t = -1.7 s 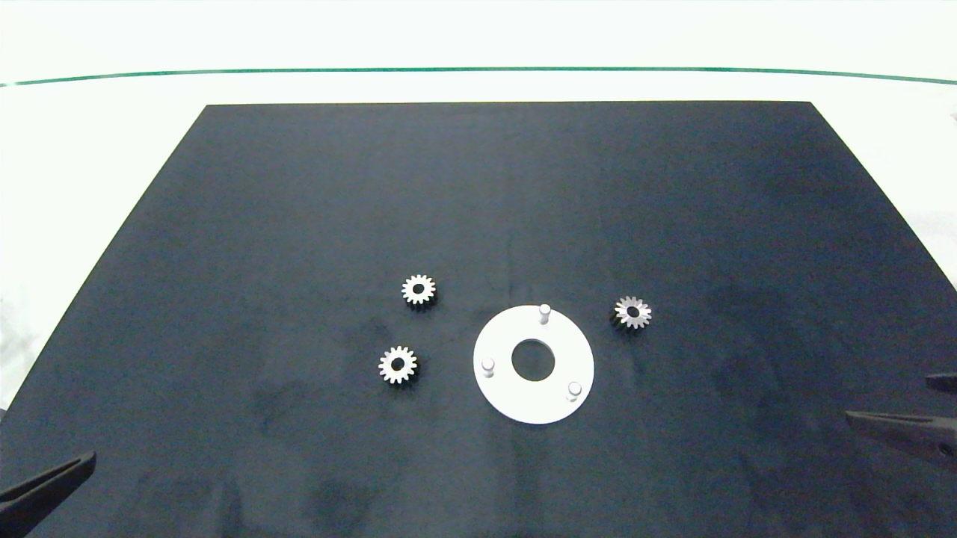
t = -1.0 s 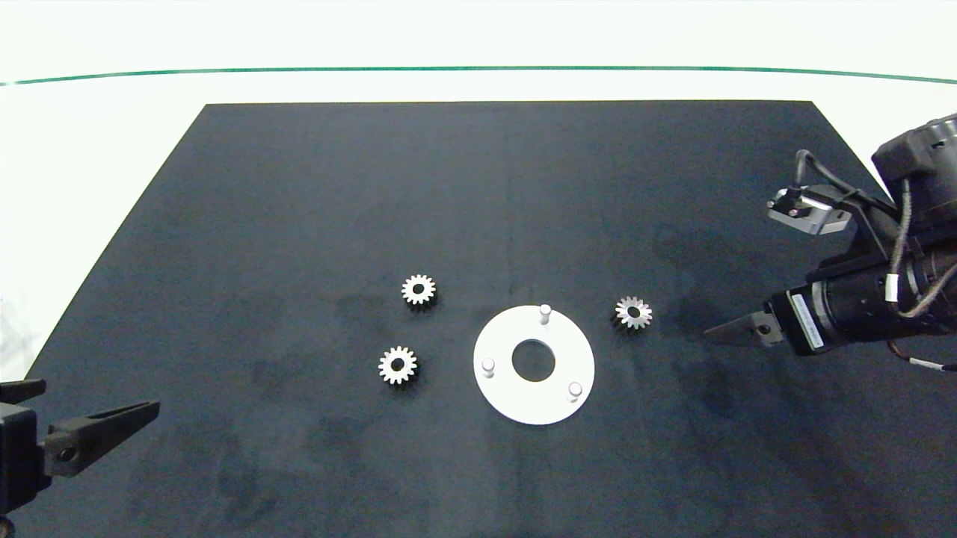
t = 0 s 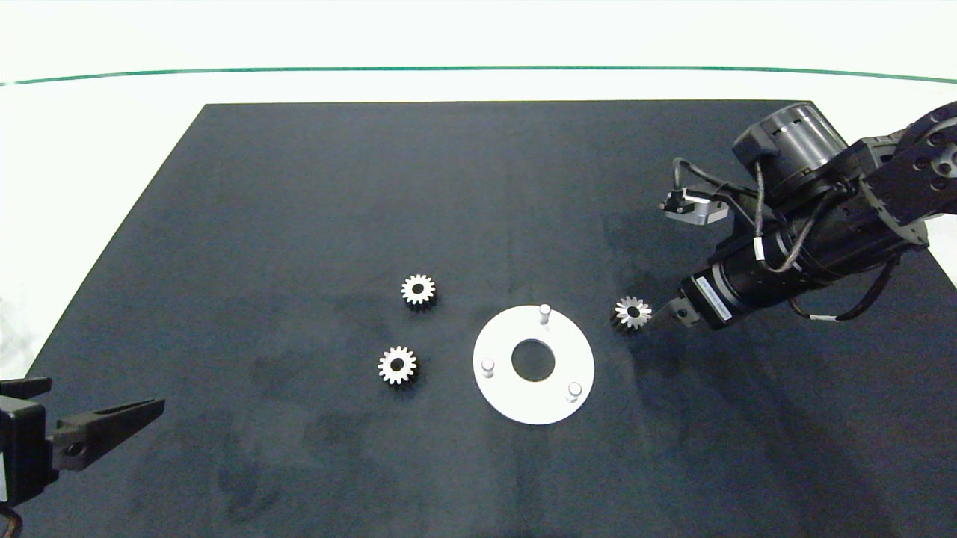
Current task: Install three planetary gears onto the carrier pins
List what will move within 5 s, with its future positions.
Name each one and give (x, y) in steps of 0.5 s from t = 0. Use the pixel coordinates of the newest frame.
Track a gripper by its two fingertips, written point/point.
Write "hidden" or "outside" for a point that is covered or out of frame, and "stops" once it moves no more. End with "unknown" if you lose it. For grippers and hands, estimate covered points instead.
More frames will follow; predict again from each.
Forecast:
small silver gear: (632, 314) (632, 314) (632, 314) (632, 314) (632, 314) (632, 314) (632, 314) (632, 314) (632, 314) (627, 315) (611, 321)
robot's left gripper: (36, 383)/(153, 400) (38, 383)/(154, 399) (36, 380)/(153, 397) (36, 379)/(153, 396) (34, 379)/(152, 395) (33, 378)/(151, 395) (35, 380)/(152, 397) (34, 380)/(152, 396) (34, 380)/(152, 397) (29, 379)/(147, 395) (9, 361)/(133, 374)
robot's right gripper: (646, 323)/(701, 293) (622, 324)/(672, 289) (613, 325)/(657, 281) (611, 327)/(651, 277) (617, 325)/(649, 281) (617, 329)/(641, 291) (617, 323)/(635, 294) (621, 321)/(633, 300) (620, 318)/(628, 305) (625, 322)/(633, 308) (602, 328)/(609, 312)

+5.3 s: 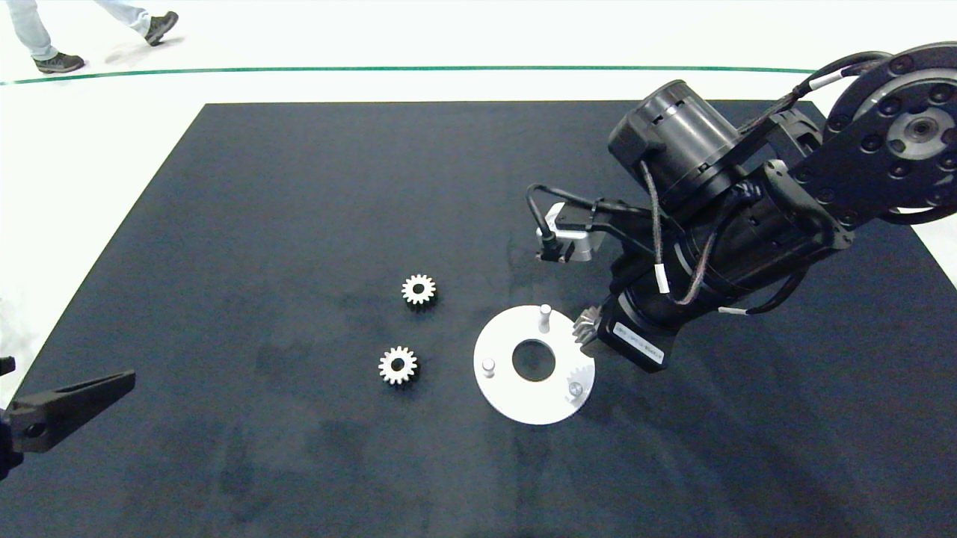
small silver gear: (594, 329) (590, 354) (592, 371) (585, 377) (579, 383) (578, 388) (581, 393) (582, 392) (580, 394) (579, 396) hidden
robot's left gripper: outside/(124, 374) outside/(122, 376) outside/(118, 370) outside/(104, 358) outside/(102, 357) outside/(102, 359) outside/(104, 360) outside/(104, 362) stops
robot's right gripper: (587, 334)/(594, 317) (581, 364)/(587, 345) (588, 379)/(594, 359) (586, 390)/(591, 370) (567, 384)/(572, 365) (565, 396)/(570, 376) (574, 399)/(578, 379) (576, 398)/(580, 377) (572, 415)/(582, 367) (567, 439)/(584, 350) (534, 398)/(581, 325)

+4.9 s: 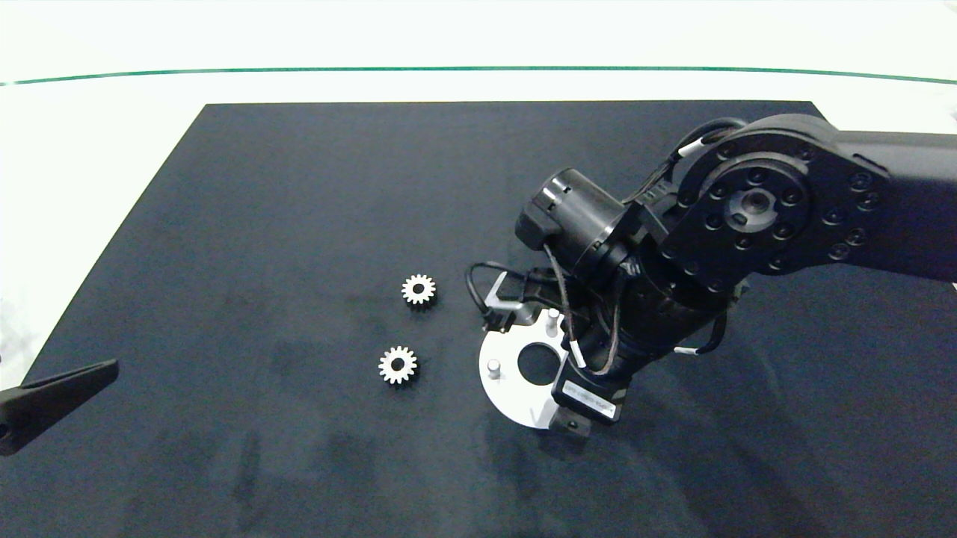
robot's left gripper: outside/(106, 364) (17, 356)/(137, 365) (71, 405)/(171, 453) (129, 418)/(202, 509) (232, 356)/(302, 429) (290, 337)/(361, 394) (322, 330)/(394, 387) (357, 338)/(427, 394) (366, 338)/(434, 391) (370, 342)/(436, 393) (371, 346)/(436, 397)
robot's right gripper: (550, 417)/(581, 334) (537, 346)/(610, 301) (649, 275)/(736, 257) (731, 258)/(825, 248) (770, 268)/(868, 258) (782, 275)/(880, 265) (794, 285)/(889, 276) (802, 284)/(897, 276) (802, 288)/(897, 280) stops

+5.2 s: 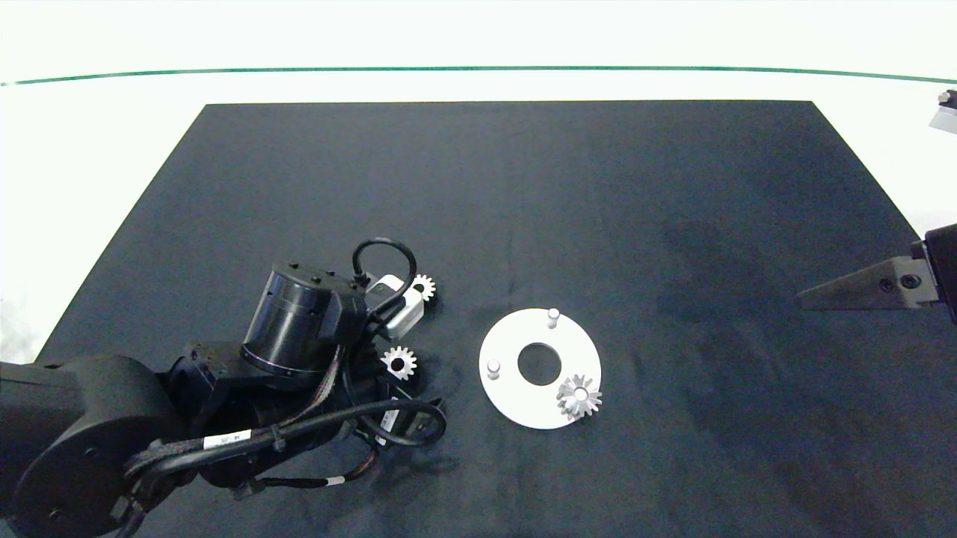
small silver gear: (398, 366) (398, 366) (398, 366) (399, 366) (402, 367) (404, 368) (407, 369) (418, 371) (429, 372) (453, 376) (480, 380)
robot's left gripper: (369, 346)/(434, 395) (373, 350)/(430, 394) (377, 353)/(425, 389) (387, 355)/(424, 383) (391, 358)/(418, 379) (395, 361)/(412, 375) (398, 361)/(410, 371) (396, 360)/(409, 371) (422, 362)/(436, 375) (453, 380)/(468, 395) (490, 380)/(504, 396)
robot's right gripper: (801, 293)/(895, 286) (801, 298)/(893, 290) (802, 297)/(894, 290) (805, 297)/(896, 289) (805, 296)/(896, 289) (805, 297)/(896, 289) (804, 300)/(894, 293) (829, 294)/(921, 288) (885, 297)/outside (938, 325)/outside outside

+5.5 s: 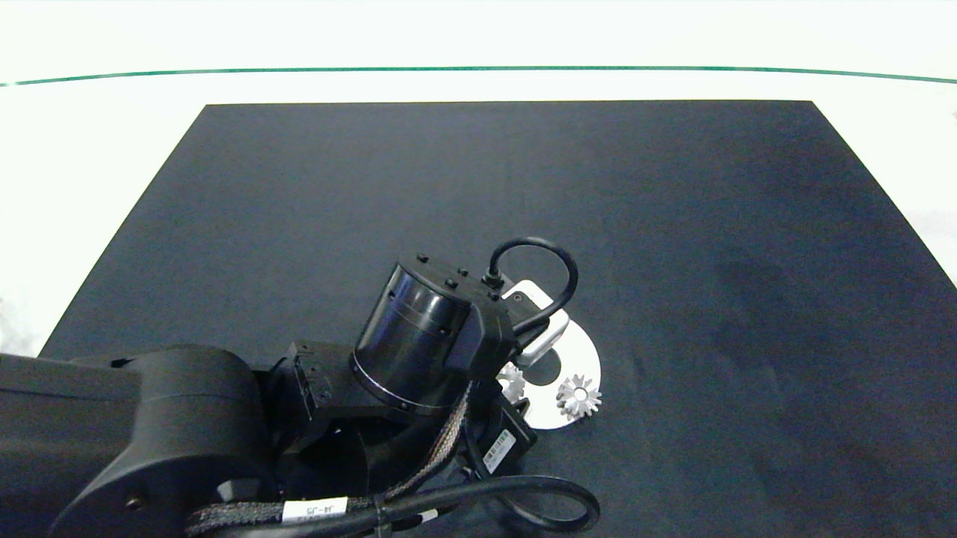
small silver gear: (504, 384) (501, 374) (507, 374) (504, 366) (500, 358) (495, 351) (489, 366) stops
robot's left gripper: (496, 372)/(509, 387) (496, 361)/(508, 376) (501, 362)/(513, 376) (498, 352)/(510, 365) (489, 346)/(501, 360) (486, 341)/(497, 354) (481, 355)/(493, 369) (489, 350)/(501, 364) (484, 357)/(496, 370) (485, 349)/(497, 362) (480, 359)/(492, 372)
robot's right gripper: outside outside outside outside outside outside outside outside (951, 371)/outside stops

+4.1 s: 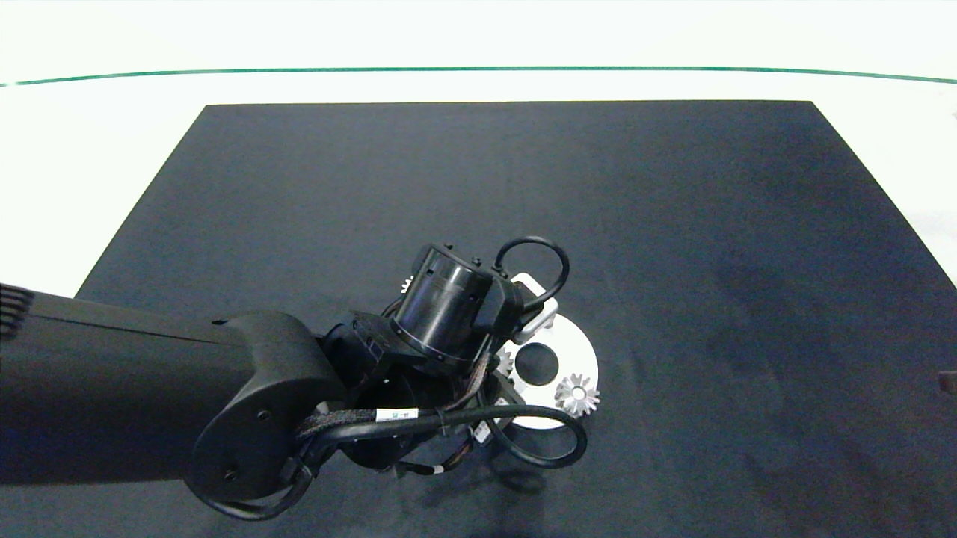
robot's left gripper: (484, 355)/(495, 368) (485, 350)/(496, 363) (481, 359)/(492, 372) (459, 333)/(518, 401) (460, 331)/(519, 398) (436, 282)/(499, 342) (402, 266)/(463, 316) (362, 275)/(423, 320) (372, 274)/(440, 307) (386, 275)/(453, 305) (385, 282)/(449, 311)

